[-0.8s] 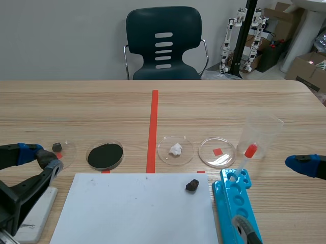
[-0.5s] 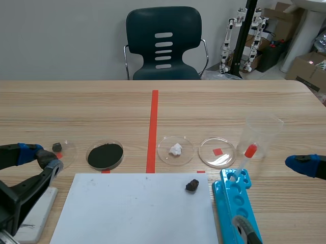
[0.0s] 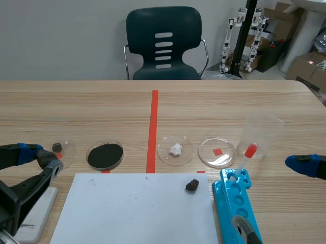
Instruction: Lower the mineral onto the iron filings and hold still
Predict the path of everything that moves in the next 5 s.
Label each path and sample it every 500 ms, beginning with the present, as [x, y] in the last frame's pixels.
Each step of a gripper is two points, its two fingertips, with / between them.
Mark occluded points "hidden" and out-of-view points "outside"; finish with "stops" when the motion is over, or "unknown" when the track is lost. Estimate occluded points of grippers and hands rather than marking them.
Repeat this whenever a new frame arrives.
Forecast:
dark mineral rock: [47, 160] [58, 148] [69, 137] hidden hidden hidden hidden hidden hidden hidden [91, 123]
robot's left gripper: [42, 156]/[53, 165] [42, 143]/[53, 150] [65, 136]/[75, 140] [100, 147]/[109, 149] [112, 148]/[120, 149] [102, 152]/[109, 153] [102, 150]/[109, 150] [102, 150]/[109, 150] [102, 150]/[109, 151] [99, 115]/[108, 116] [82, 112]/[93, 116]

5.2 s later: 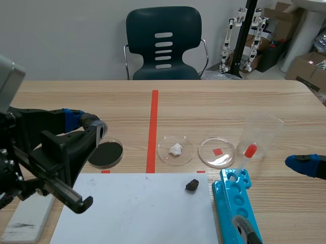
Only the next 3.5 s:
dark mineral rock: [91, 123] [105, 143] [120, 164] [120, 166] stops
robot's left gripper: [86, 121]/[98, 127] [107, 155]/[119, 164] [116, 162]/[128, 172] [116, 166]/[128, 176] stops

